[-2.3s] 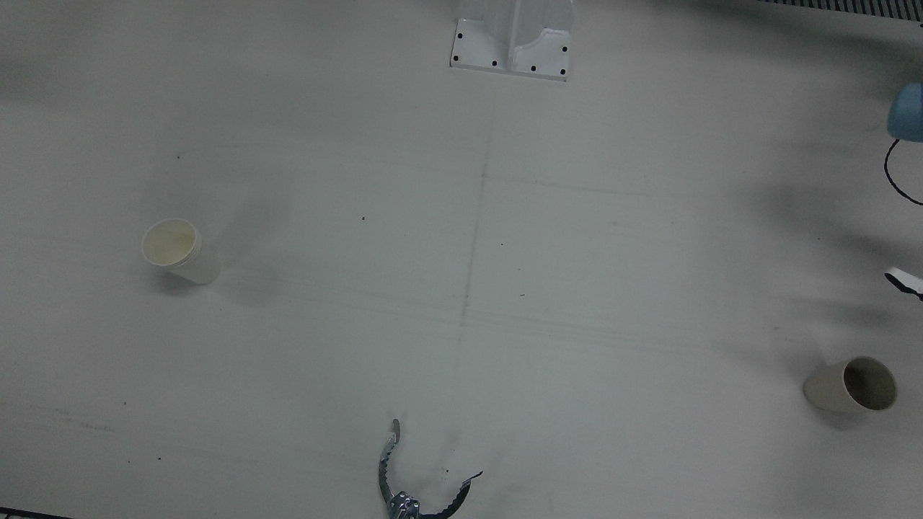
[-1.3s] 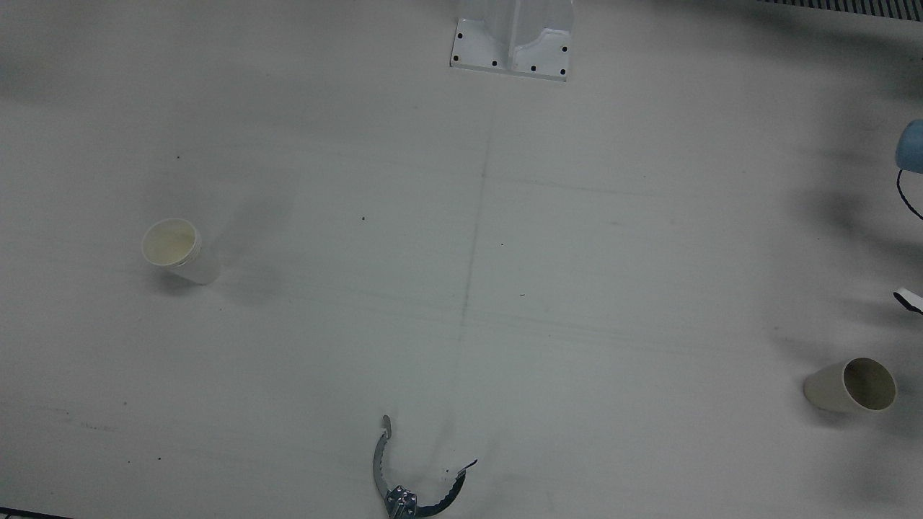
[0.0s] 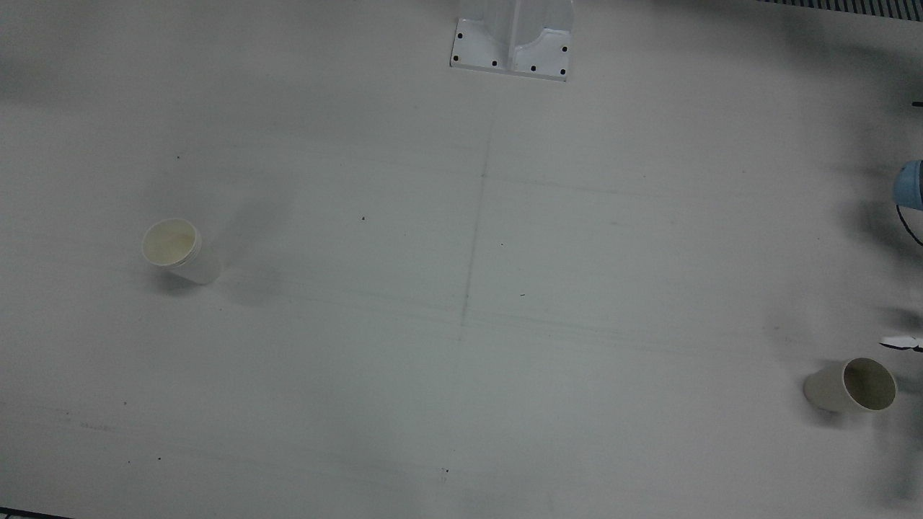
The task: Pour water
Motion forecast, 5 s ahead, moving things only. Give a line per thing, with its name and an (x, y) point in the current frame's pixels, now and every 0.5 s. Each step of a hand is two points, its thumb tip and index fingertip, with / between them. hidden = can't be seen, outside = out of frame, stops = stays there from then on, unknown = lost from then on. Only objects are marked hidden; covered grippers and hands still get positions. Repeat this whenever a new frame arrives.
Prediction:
right robot hand: (880, 342)/(922, 469) (864, 345)/(907, 472) (848, 349)/(892, 476) (831, 353)/(876, 480) (834, 354)/(874, 479) (837, 354)/(872, 477) (827, 351)/(858, 469) (827, 354)/(851, 464) (828, 357)/(844, 458) (830, 358)/(838, 450) (833, 356)/(833, 441)

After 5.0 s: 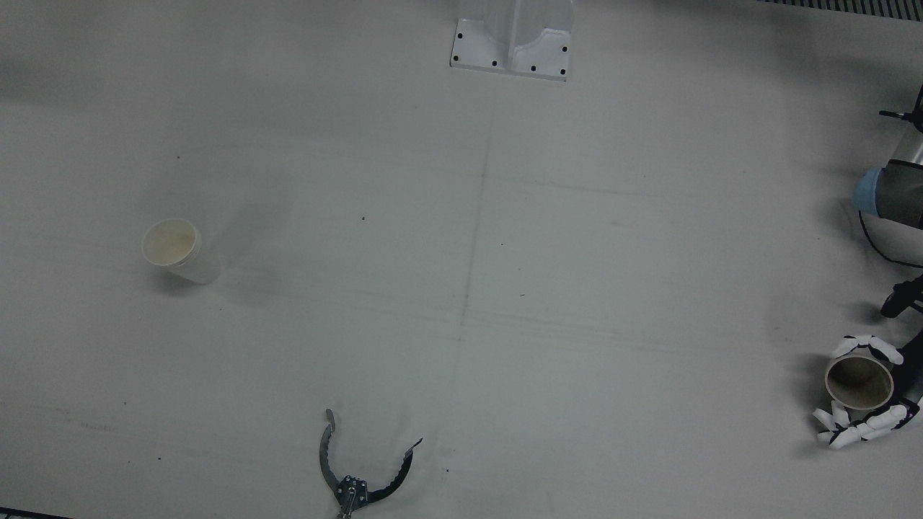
grey paper cup: (855, 382) (886, 379) (917, 377) (919, 371) (918, 366) (917, 360) (916, 356) (916, 351) stops
left robot hand: outside outside outside outside outside outside outside (110, 211)/(8, 333) (138, 206)/(43, 326) (167, 201)/(77, 320) (192, 199)/(108, 316)
right robot hand: (834, 356)/(832, 440) (870, 353)/(872, 447) (907, 351)/(911, 453) outside outside outside outside outside outside outside outside

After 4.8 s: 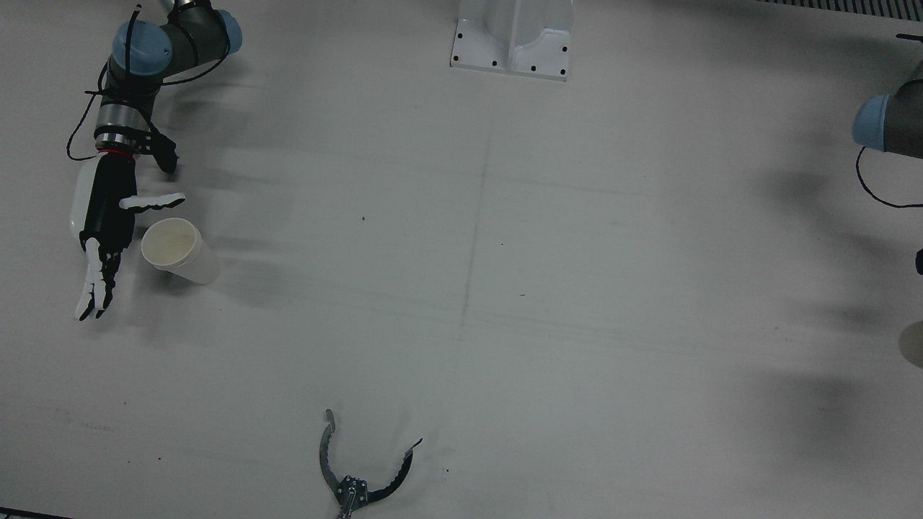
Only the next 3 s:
grey paper cup: (914, 345) (916, 344) (917, 343) (917, 341) (916, 339) (916, 336) (802, 327)
white paper cup: (179, 251) (180, 251) (182, 251) (177, 248) (172, 245) (167, 243) (86, 227)
left robot hand: (185, 198)/(98, 316) (204, 202)/(123, 316) (223, 207)/(149, 317) (219, 212)/(155, 306) (212, 217)/(159, 293) (206, 221)/(164, 280) (134, 209)/(85, 260)

